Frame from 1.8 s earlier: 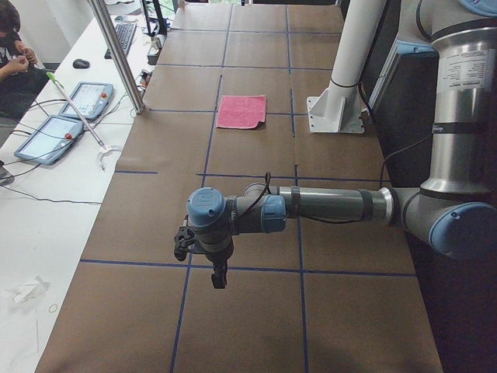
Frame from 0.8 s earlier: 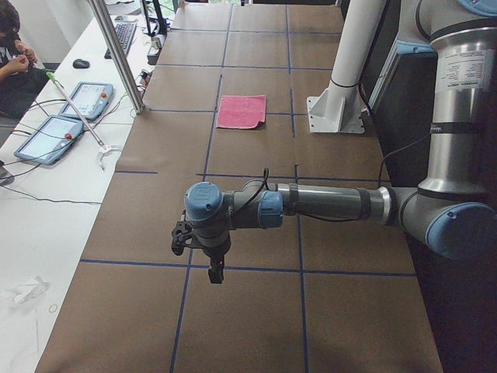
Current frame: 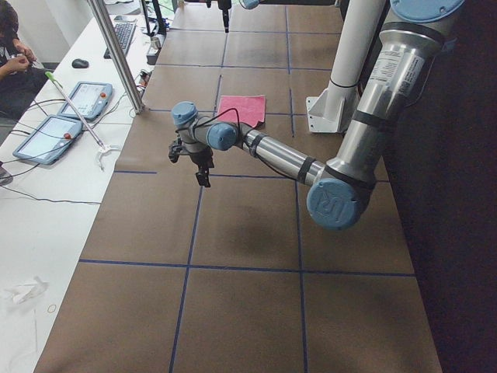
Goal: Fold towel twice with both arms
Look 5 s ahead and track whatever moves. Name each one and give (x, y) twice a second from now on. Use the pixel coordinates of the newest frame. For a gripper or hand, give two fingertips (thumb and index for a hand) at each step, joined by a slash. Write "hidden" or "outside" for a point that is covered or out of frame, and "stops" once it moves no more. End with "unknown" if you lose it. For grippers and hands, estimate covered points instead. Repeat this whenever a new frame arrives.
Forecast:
robot's left gripper: (211, 182)/(214, 165) (228, 147)/(226, 132) (245, 128)/(238, 115) (261, 121)/(251, 111) (267, 122)/(256, 112) (266, 128)/(256, 118) (266, 130)/(256, 119) (266, 131)/(257, 120) (265, 130)/(258, 123) stops
robot's right gripper: (228, 36)/(228, 28) (234, 52)/(236, 44) (245, 72)/(250, 64) (257, 83)/(263, 74) (256, 88)/(263, 79) (254, 94)/(261, 85) (256, 95)/(263, 87) stops

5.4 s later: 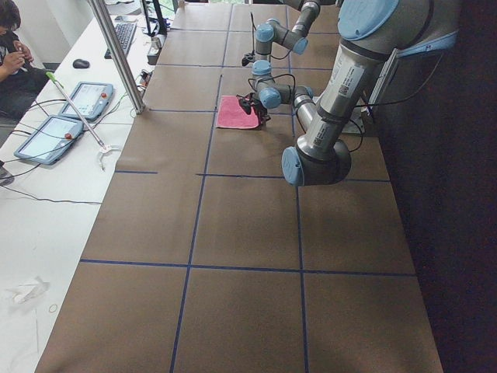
robot's right gripper: (257, 96)/(264, 88) (258, 97)/(266, 88) (262, 101)/(269, 93) (262, 104)/(268, 96) (261, 103)/(268, 95) (260, 101)/(267, 94) (262, 101)/(268, 94) (263, 101)/(268, 95) (263, 101)/(267, 96) stops

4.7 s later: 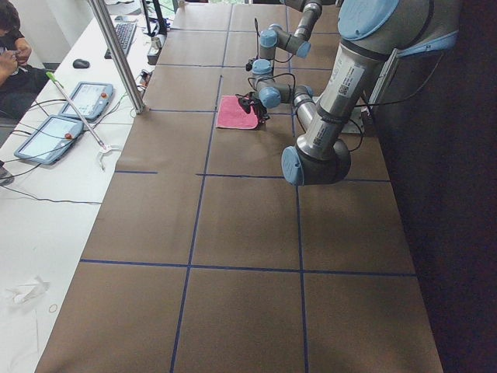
robot's left gripper: (260, 124)/(260, 124) (260, 124)/(260, 124) (260, 124)/(260, 124) (259, 124)/(259, 124) (254, 119)/(254, 119) (251, 116)/(250, 116) (253, 114)/(253, 114) (255, 113)/(255, 113) stops
robot's right gripper: (264, 99)/(265, 98) (264, 98)/(264, 98) (264, 98)/(264, 98) (262, 97)/(262, 97) (258, 94)/(258, 94) (255, 92)/(255, 91) (258, 89)/(258, 89) (260, 89)/(260, 89) stops

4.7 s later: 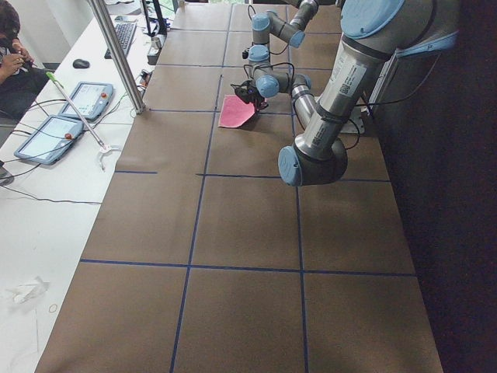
robot's left gripper: (257, 113)/(257, 113) (257, 112)/(257, 112) (253, 111)/(253, 111) (247, 110)/(247, 110) (243, 111)/(242, 111) (241, 114)/(240, 114) (238, 114)/(238, 114) (233, 113)/(233, 113) (230, 113)/(229, 113) (227, 116)/(227, 116) (225, 118)/(225, 118)
robot's right gripper: (264, 88)/(264, 88) (260, 87)/(260, 87) (256, 87)/(256, 87) (254, 88)/(254, 88) (250, 87)/(250, 86) (249, 89)/(249, 89) (246, 91)/(246, 91) (242, 91)/(242, 91) (239, 91)/(240, 91) stops

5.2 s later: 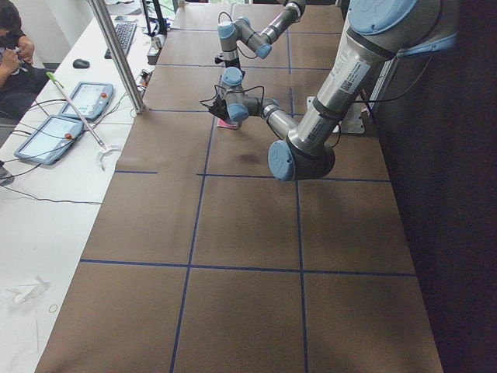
robot's left gripper: (224, 118)/(224, 118) (225, 120)/(220, 117) (226, 120)/(211, 111) (224, 122)/(211, 109) (226, 127)/(219, 111) (234, 132)/(230, 117) (235, 130)/(232, 115) (236, 130)/(233, 117) (237, 130)/(234, 119) (237, 129)/(235, 120) (236, 126)/(235, 123)
robot's right gripper: (238, 92)/(238, 92) (236, 94)/(239, 93) (224, 90)/(235, 84) (210, 73)/(222, 68) (214, 59)/(223, 54) (219, 58)/(226, 51) (219, 58)/(227, 52) (221, 57)/(228, 51) (223, 52)/(229, 45) stops

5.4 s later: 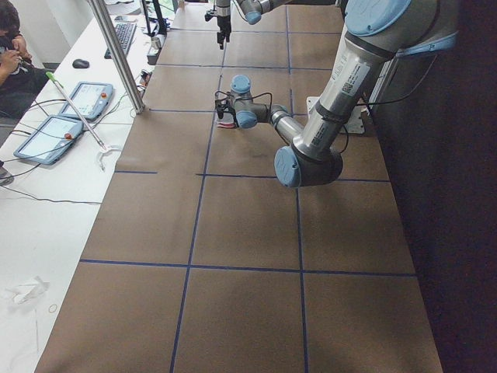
pink and grey towel: (229, 110) (230, 107) (232, 104) stops
hand on the left: (15, 51)/(19, 53) (13, 51)/(18, 54) (12, 52)/(18, 56) (15, 54)/(21, 59) (17, 56)/(23, 60) (18, 56)/(24, 61) (18, 59)/(24, 63) (18, 62)/(23, 66) (16, 72)/(21, 76) (15, 82)/(19, 85) (13, 92)/(17, 95)
hand on the right: (18, 47)/(23, 55) (18, 47)/(24, 56) (18, 48)/(26, 57) (18, 50)/(26, 59) (19, 51)/(27, 59) (20, 52)/(28, 60) (21, 52)/(29, 60) (22, 52)/(30, 60) (23, 53)/(31, 60) stops
robot's left gripper: (236, 124)/(236, 124) (236, 112)/(236, 112) (233, 100)/(233, 99) (237, 94)/(238, 94) (240, 94)/(240, 94) (241, 91)/(241, 90) (243, 92)/(243, 92) (238, 89)/(245, 84) (223, 89)/(234, 79) (208, 105)/(217, 92) (185, 134)/(195, 116)
robot's right gripper: (222, 50)/(228, 43) (222, 50)/(228, 43) (221, 49)/(227, 42) (221, 46)/(227, 39) (221, 43)/(227, 37) (220, 41)/(226, 35) (220, 40)/(226, 34) (220, 41)/(226, 34) (218, 40)/(223, 34) (216, 28)/(220, 21) (217, 8)/(219, 1)

